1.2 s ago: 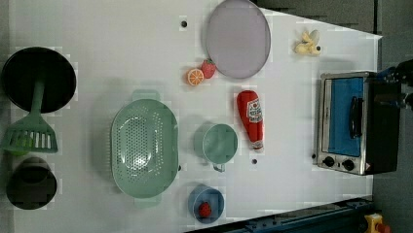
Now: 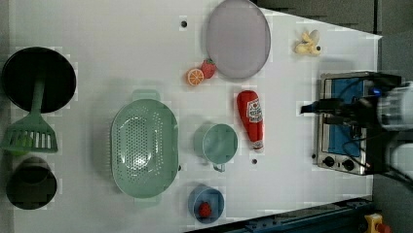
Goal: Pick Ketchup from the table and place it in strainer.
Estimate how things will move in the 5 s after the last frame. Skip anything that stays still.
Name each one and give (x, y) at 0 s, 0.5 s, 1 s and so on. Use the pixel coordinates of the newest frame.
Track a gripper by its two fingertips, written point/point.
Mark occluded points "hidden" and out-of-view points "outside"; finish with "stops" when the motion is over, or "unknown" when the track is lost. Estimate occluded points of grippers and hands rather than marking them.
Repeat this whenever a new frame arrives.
red ketchup bottle: (251, 117) (251, 117) (251, 117) (251, 117) (253, 115) (278, 111) (303, 107) (252, 121) (194, 137) (159, 143) (143, 144)
robot gripper: (301, 109)/(321, 120) (274, 114)/(286, 118) (256, 120)/(268, 122) (244, 126)/(258, 126) (250, 122)/(258, 122) (273, 119)/(282, 121) (297, 115)/(307, 119) (245, 130)/(256, 133) (187, 146)/(198, 148) (151, 149)/(162, 151) (145, 145)/(159, 148)

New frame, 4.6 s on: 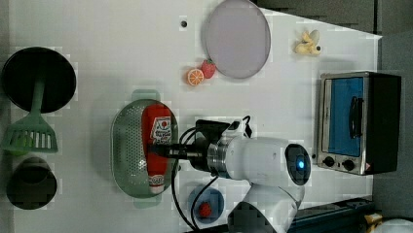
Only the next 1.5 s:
red ketchup bottle: (157, 144) (141, 144) stops
robot gripper: (148, 149)/(159, 151) (147, 143)/(163, 146) (219, 111)/(241, 124) (259, 93)/(285, 111)

